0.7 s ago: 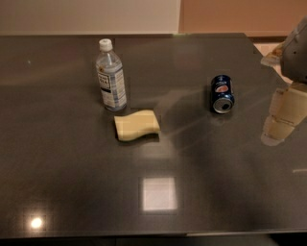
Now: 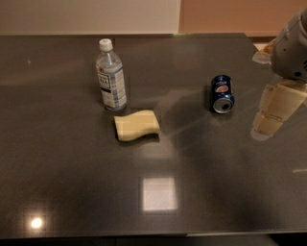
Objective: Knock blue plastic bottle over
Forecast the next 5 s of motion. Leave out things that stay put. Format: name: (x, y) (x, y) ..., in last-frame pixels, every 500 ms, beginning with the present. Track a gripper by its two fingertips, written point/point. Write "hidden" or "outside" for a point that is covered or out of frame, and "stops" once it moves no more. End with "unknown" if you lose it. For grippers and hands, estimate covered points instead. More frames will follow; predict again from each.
robot gripper: (259, 137)/(254, 58) (238, 134)/(234, 59) (217, 131)/(215, 60) (197, 126)/(196, 59) (180, 121)/(180, 56) (171, 116)/(171, 53) (159, 112)/(161, 49) (154, 109)/(156, 49) (148, 106)/(152, 48) (126, 99)/(136, 49) (115, 96)/(129, 51)

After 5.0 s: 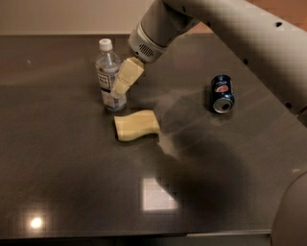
clear plastic bottle with blue-white label: (111, 78) (111, 78) (111, 78) (112, 75) (114, 72) (124, 68) (137, 68) (149, 70) (157, 72) (162, 75) (163, 82)
robot gripper: (115, 96)/(129, 51) (109, 93)/(124, 51) (105, 89)/(117, 53) (106, 82)/(114, 60) (110, 77)/(116, 60) (120, 75)/(124, 58) (133, 74)/(136, 58) (146, 76)/(147, 59) (155, 78)/(154, 61) (161, 81)/(159, 64) (164, 88)/(161, 71)

